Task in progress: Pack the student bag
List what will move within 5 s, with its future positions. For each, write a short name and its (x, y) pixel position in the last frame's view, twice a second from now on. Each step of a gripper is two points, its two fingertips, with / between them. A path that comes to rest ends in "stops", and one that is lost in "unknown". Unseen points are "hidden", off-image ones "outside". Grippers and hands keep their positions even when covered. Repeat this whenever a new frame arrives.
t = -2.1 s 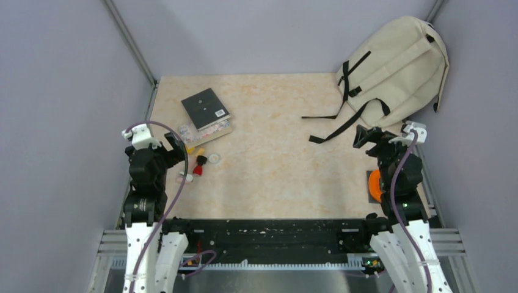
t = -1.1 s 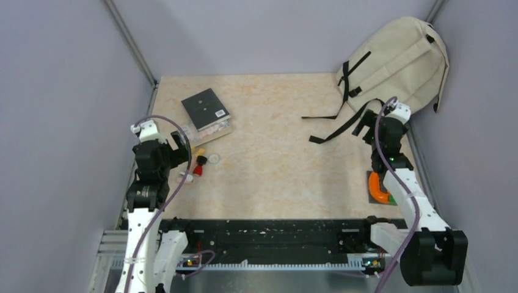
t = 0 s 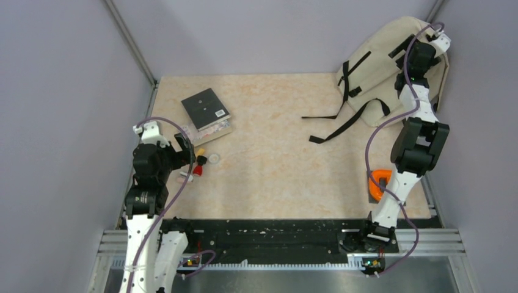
cream backpack with black straps: (394, 73) (394, 71) (386, 70) (312, 121) (270, 172) (262, 181) (261, 185) (262, 186) (264, 180) (267, 173) (267, 169)
robot's left gripper: (169, 152)/(192, 146) (168, 152)/(192, 145) (170, 152)/(193, 146) (183, 147)/(204, 146) (216, 145)/(234, 154) (234, 106)/(250, 115) (267, 120)/(280, 126) (281, 130)/(285, 133) (264, 133)/(264, 133) (241, 164)/(241, 166) (218, 163)/(230, 179)
robot's right gripper: (397, 50)/(413, 63) (399, 45)/(412, 54) (383, 37)/(383, 37) (311, 66)/(312, 66) (272, 137)/(272, 136) (266, 156)/(266, 155) (267, 159)/(267, 158) (268, 160)/(268, 159) (272, 150)/(273, 149) (279, 140)/(280, 139) (283, 131)/(284, 131)

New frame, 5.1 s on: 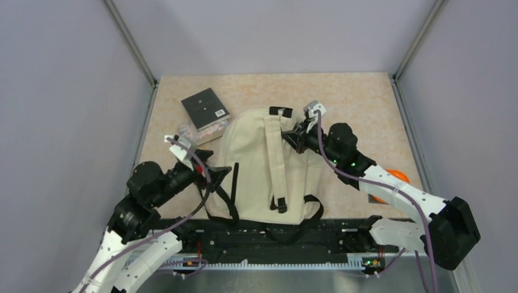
cream backpack with black straps: (267, 168) (274, 147) (271, 157) (259, 158) (249, 141) (269, 150) (290, 167) (301, 159) (303, 156) (297, 157) (293, 155)
robot's left gripper: (214, 152)/(231, 166) (212, 120)/(234, 130) (235, 131)/(238, 133) (228, 133)/(228, 133) (216, 111)/(216, 111) (250, 128)/(250, 128) (264, 139)/(264, 139) (269, 137)/(285, 153) (257, 161)/(270, 183) (271, 179)/(282, 195) (277, 172)/(285, 184)
robot's right gripper: (281, 132)/(281, 132) (273, 131)/(273, 130) (273, 136)/(275, 132) (295, 126)/(311, 122) (259, 110)/(275, 109) (254, 103)/(274, 102) (260, 114)/(267, 114) (282, 120)/(283, 120) (297, 117)/(297, 117) (295, 116)/(295, 115) (293, 115)/(294, 114)

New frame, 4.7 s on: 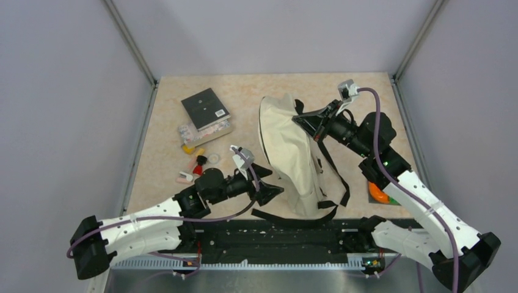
cream backpack with black straps: (294, 155) (292, 156) (292, 157) (292, 158) (291, 158) (293, 158) (293, 160) (293, 161) (298, 170) (295, 174) (295, 177)
robot's left gripper: (273, 173)/(284, 189) (279, 173)/(286, 182) (281, 176)/(281, 176) (271, 163)/(271, 163) (267, 146)/(267, 146) (271, 143)/(271, 143) (274, 143)/(274, 143) (270, 138)/(270, 138) (253, 125)/(253, 125) (246, 114)/(246, 114) (244, 118)/(247, 118)
robot's right gripper: (294, 115)/(295, 115) (291, 114)/(291, 114) (290, 115)/(290, 115) (278, 123)/(279, 123) (284, 127)/(297, 110) (308, 136)/(322, 119) (294, 162)/(304, 148) (296, 151)/(296, 151) (299, 161)/(300, 160) (298, 168)/(298, 168) (298, 170)/(298, 170)

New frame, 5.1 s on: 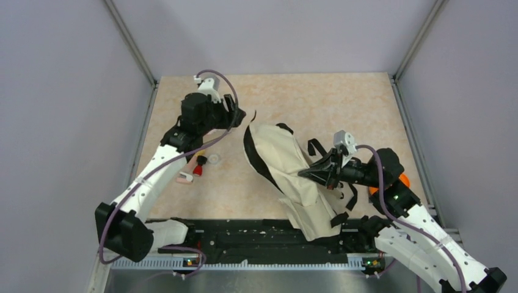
cream backpack with black straps: (295, 178) (294, 177) (293, 173) (289, 169) (286, 163) (285, 163) (288, 166) (291, 170) (292, 173) stops
robot's left gripper: (230, 114)/(245, 113) (227, 134)/(244, 134) (241, 143)/(241, 143) (246, 103)/(246, 103) (271, 134)/(271, 134) (269, 135)/(269, 135) (222, 122)/(242, 127) (235, 123)/(251, 131) (243, 131)/(255, 142) (245, 136)/(255, 147) (254, 139)/(262, 152)
robot's right gripper: (298, 171)/(298, 170) (298, 169)/(298, 168) (298, 164)/(300, 159) (306, 135)/(323, 123) (297, 128)/(312, 110) (282, 135)/(286, 127) (295, 134)/(296, 133) (296, 141)/(296, 140) (295, 144)/(295, 143) stops

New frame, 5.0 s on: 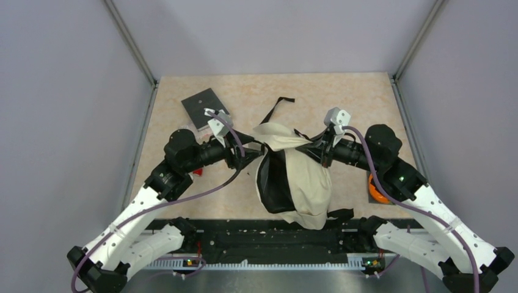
cream backpack with black straps: (294, 174) (294, 174) (295, 174) (295, 174) (295, 174) (294, 173) (292, 172) (299, 159) (306, 146) stops
robot's left gripper: (255, 140)/(263, 152) (259, 141)/(265, 150) (249, 145)/(259, 154) (260, 148)/(267, 154) (264, 147)/(264, 147) (248, 133)/(248, 133) (248, 141)/(248, 141) (246, 151)/(248, 151) (201, 123)/(220, 120) (187, 115)/(204, 105) (177, 121)/(187, 105)
robot's right gripper: (296, 145)/(297, 144) (297, 144)/(297, 144) (297, 144)/(297, 143) (297, 143)/(297, 143) (298, 143)/(298, 142) (302, 144)/(302, 143) (304, 146)/(305, 145) (307, 137)/(308, 136) (326, 107)/(328, 106) (331, 102)/(332, 102) (329, 102)/(330, 102)

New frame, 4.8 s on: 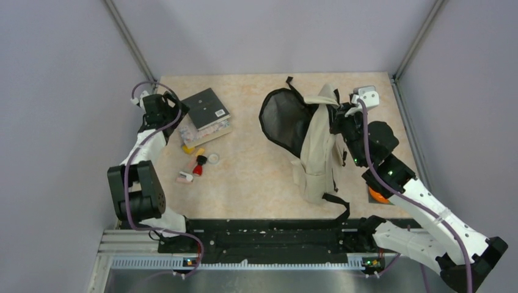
black notebook: (206, 108) (206, 108) (206, 108) (208, 108) (211, 108) (206, 95) (237, 98) (247, 89) (263, 95) (275, 119) (282, 134)
robot's left gripper: (177, 122)/(188, 106) (184, 119)/(192, 104) (187, 117)/(194, 103) (194, 114)/(196, 104) (197, 106)/(197, 106) (191, 93)/(191, 92) (219, 92)/(221, 91) (231, 83)/(233, 83) (238, 72)/(240, 72) (259, 116)/(261, 115) (271, 127)/(274, 126)

